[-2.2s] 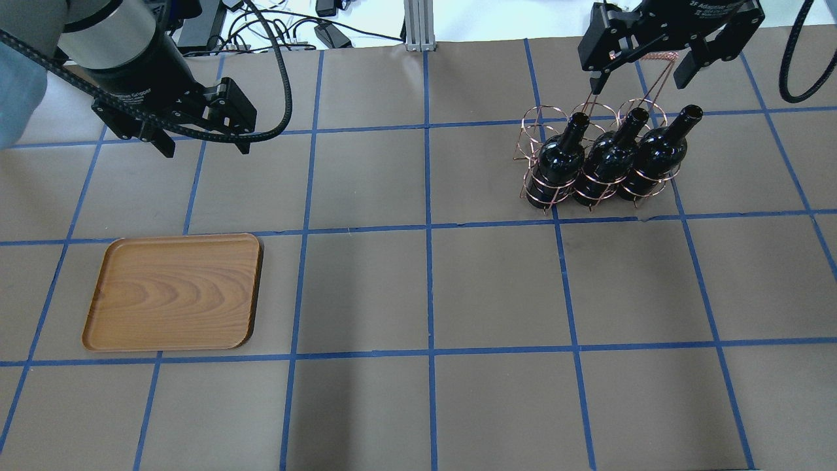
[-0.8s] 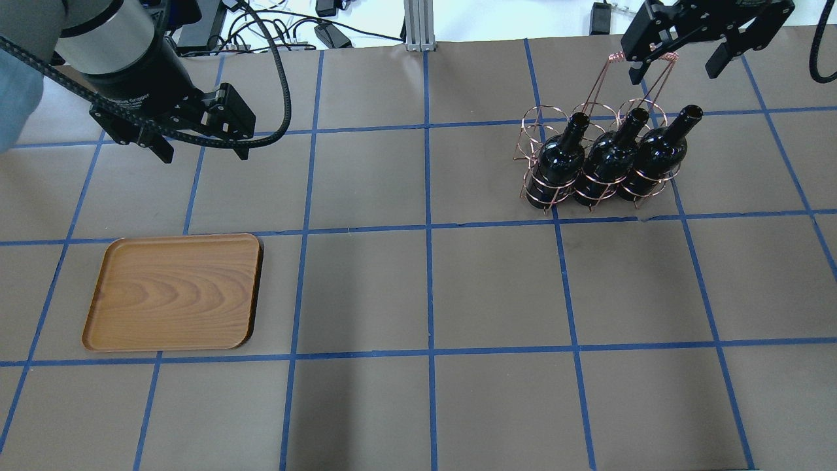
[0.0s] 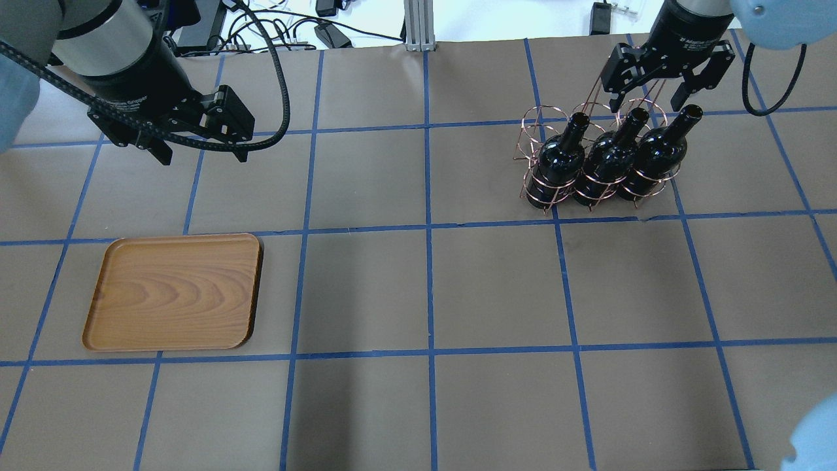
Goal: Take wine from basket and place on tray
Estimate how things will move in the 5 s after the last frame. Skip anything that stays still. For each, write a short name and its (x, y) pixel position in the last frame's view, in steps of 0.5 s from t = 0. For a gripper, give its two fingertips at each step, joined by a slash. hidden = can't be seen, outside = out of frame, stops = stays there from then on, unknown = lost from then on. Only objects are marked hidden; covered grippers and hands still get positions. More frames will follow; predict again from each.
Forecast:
dark wine bottle: (609, 158) (609, 158) (609, 157) (616, 143) (629, 137) (606, 175) (482, 210) (412, 248) (392, 261) (392, 252) (392, 252)
robot's left gripper: (171, 159)/(241, 156) (170, 158)/(241, 156) (168, 160)/(239, 157) (168, 160)/(239, 157) (167, 159)/(237, 156) (154, 153)/(225, 149) (131, 146)/(202, 144) (126, 149)/(197, 148) (128, 152)/(199, 150) (132, 153)/(203, 151) (135, 153)/(206, 151)
robot's right gripper: (618, 104)/(675, 102) (612, 119)/(666, 118) (619, 124)/(647, 123) (630, 105)/(651, 104) (658, 61)/(684, 61) (624, 124)/(651, 124) (482, 173)/(506, 176) (388, 210)/(409, 216) (378, 237)/(399, 244) (379, 217)/(400, 224) (379, 219)/(399, 225)

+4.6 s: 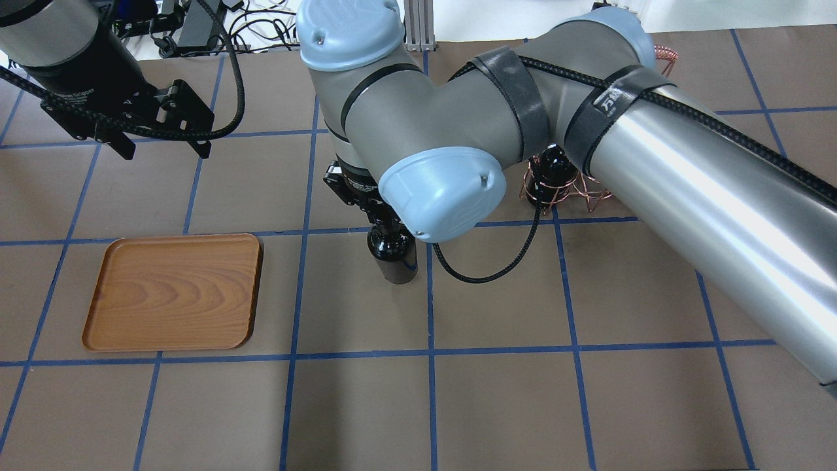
robot's left gripper: (133, 153)/(204, 152) (135, 153)/(206, 151) (136, 154)/(207, 152) (131, 155)/(203, 153) (151, 166)/(223, 165) (267, 199)/(336, 202) (346, 215)/(409, 216) (365, 230)/(420, 232) (371, 235)/(415, 237) stops
robot's right gripper: (379, 214)/(400, 221) (379, 220)/(399, 226) (372, 219)/(406, 229) (368, 196)/(422, 210) (454, 147)/(519, 153) (551, 131)/(620, 129) (555, 129)/(630, 127) stops

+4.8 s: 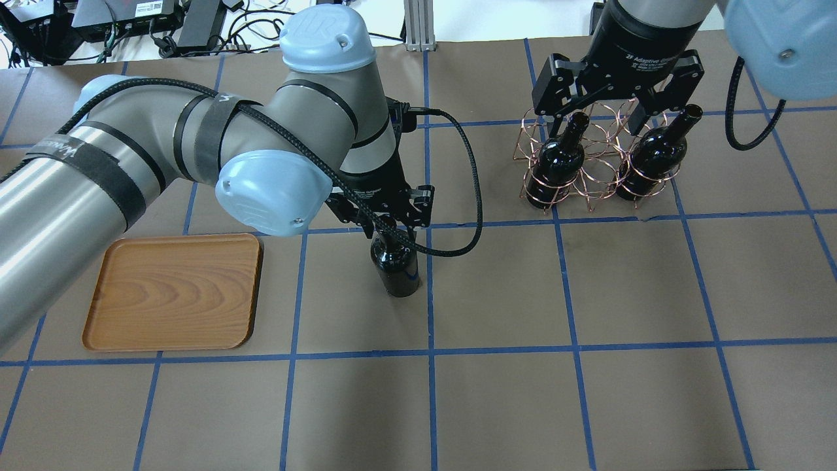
dark wine bottle: (395, 259) (396, 260) (398, 260) (385, 252) (326, 246) (242, 245) (164, 246) (138, 264) (138, 266) (142, 272) (141, 273)
robot's left gripper: (370, 233)/(412, 235) (381, 237)/(403, 238) (380, 239)/(401, 241) (363, 227)/(383, 229) (309, 202)/(329, 205) (201, 182)/(221, 188) (122, 214)/(140, 219) (87, 233)/(105, 238) (89, 236)/(106, 240) (89, 237)/(109, 242) (56, 222)/(110, 232)

